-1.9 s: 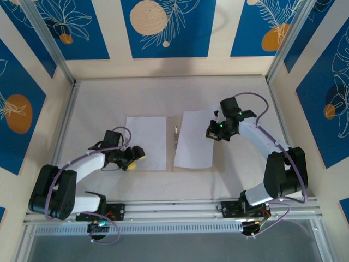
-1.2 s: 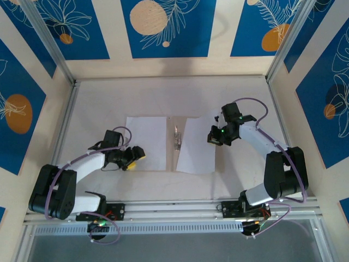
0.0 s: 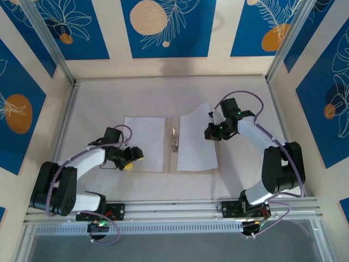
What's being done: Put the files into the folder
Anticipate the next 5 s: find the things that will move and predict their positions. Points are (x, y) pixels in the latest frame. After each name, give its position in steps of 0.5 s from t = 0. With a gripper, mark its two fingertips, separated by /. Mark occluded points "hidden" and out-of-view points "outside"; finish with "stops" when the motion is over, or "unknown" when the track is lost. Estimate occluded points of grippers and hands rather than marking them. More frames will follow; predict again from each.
white paper sheet: (196, 140) (195, 139) (194, 139) (195, 139) (196, 138) (195, 140) (196, 143) (196, 147) (197, 151) (197, 151) (198, 148)
robot's right gripper: (205, 137)/(206, 137) (202, 139)/(202, 139) (202, 137)/(203, 138) (203, 135)/(204, 135) (203, 134)/(203, 134) (200, 136)/(200, 136) (197, 129)/(197, 130) (202, 141)/(203, 141) (208, 149)/(208, 149) stops

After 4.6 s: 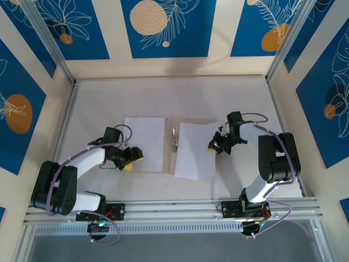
white paper sheet: (197, 151) (198, 147) (197, 144) (196, 144) (195, 144) (196, 144) (195, 144) (195, 143) (195, 143) stops
robot's right gripper: (208, 149)/(209, 150) (209, 147)/(209, 147) (209, 144)/(209, 144) (207, 143)/(207, 143) (206, 141)/(207, 141) (206, 142)/(206, 142) (206, 142)/(206, 142) (206, 140)/(206, 140) (205, 140)/(206, 140) (205, 142)/(206, 142) (203, 140)/(209, 144)

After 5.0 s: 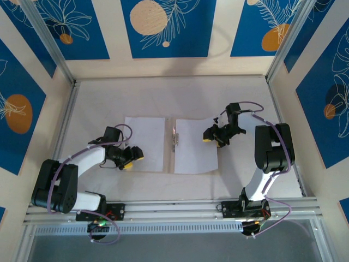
robot's left gripper: (132, 164)/(142, 158) (132, 164)/(142, 158) (132, 164)/(142, 158) (131, 150)/(143, 147) (158, 157)/(169, 160) (164, 160)/(174, 164) (166, 159)/(175, 163) (166, 159)/(175, 162) (166, 158)/(175, 161) (161, 141)/(173, 143) (158, 127)/(172, 127)
robot's right gripper: (203, 140)/(209, 144) (208, 136)/(219, 141) (204, 136)/(214, 141) (203, 142)/(213, 147) (204, 143)/(213, 147) (204, 142)/(213, 146) (206, 142)/(215, 147) (206, 142)/(215, 146) (206, 142)/(215, 146) (204, 143)/(213, 148) (200, 140)/(208, 145)

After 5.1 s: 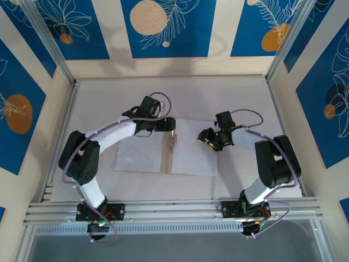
robot's left gripper: (159, 126)/(173, 125) (162, 127)/(175, 126) (164, 127)/(176, 126) (142, 130)/(155, 127) (156, 130)/(166, 128) (171, 125)/(180, 124) (176, 127)/(184, 126) (174, 133)/(181, 132) (138, 141)/(150, 139) (130, 159)/(141, 157) (135, 159)/(145, 157)
robot's right gripper: (200, 139)/(208, 145) (198, 138)/(206, 144) (198, 138)/(206, 143) (200, 129)/(208, 134) (200, 133)/(208, 138) (201, 140)/(208, 145) (201, 141)/(208, 147) (201, 142)/(208, 147) (201, 144)/(209, 149) (199, 143)/(207, 148) (195, 143)/(204, 147)

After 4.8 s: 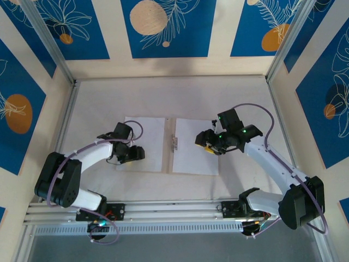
white paper sheet: (196, 146) (202, 144) (205, 142) stops
translucent folder with metal clip: (169, 145) (175, 143) (178, 142) stops
robot's left gripper: (132, 159)/(142, 157) (140, 159)/(150, 157) (142, 158)/(154, 156) stops
robot's right gripper: (196, 143)/(205, 148) (190, 141)/(199, 145) (179, 137)/(190, 139) (177, 138)/(186, 139) (180, 139)/(185, 140) (180, 138)/(186, 139) (181, 137)/(185, 138) stops

